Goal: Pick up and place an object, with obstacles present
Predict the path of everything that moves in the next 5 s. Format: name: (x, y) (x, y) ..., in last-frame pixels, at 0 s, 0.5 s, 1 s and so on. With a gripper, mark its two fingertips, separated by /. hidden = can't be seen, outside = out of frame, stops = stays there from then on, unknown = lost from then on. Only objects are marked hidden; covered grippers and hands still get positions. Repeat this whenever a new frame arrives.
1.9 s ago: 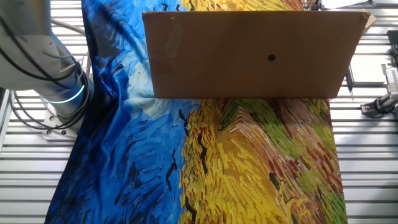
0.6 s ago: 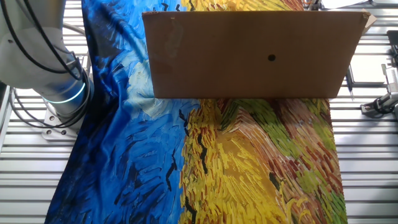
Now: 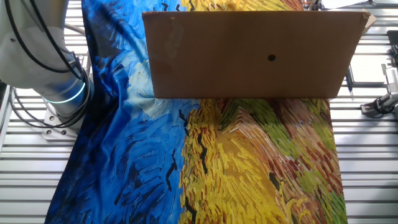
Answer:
gripper: outside outside outside (229, 2)/(233, 4) (230, 5)/(233, 7) (231, 8)/(234, 10) (230, 8)/(234, 10) (225, 1)/(238, 8) outside/(235, 0) outside outside

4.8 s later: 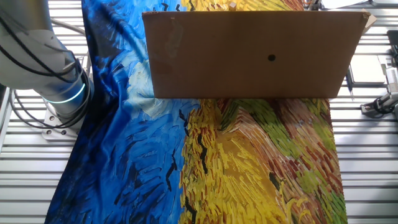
gripper: outside outside outside outside outside outside outside outside outside (237, 3)/(237, 3) (234, 16)/(234, 16)

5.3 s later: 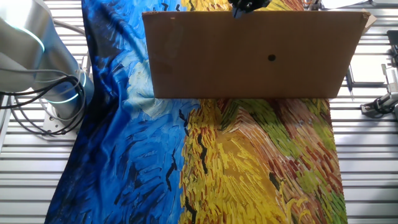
gripper: (235, 15)/(235, 15) (239, 30)/(239, 30) (243, 72)/(243, 72) (240, 91)/(240, 91) (240, 92)/(240, 92) (250, 120)/(250, 120) (254, 138)/(254, 138) (251, 139)/(251, 139) (251, 136)/(251, 136) (252, 136)/(252, 136) (257, 147)/(257, 147)

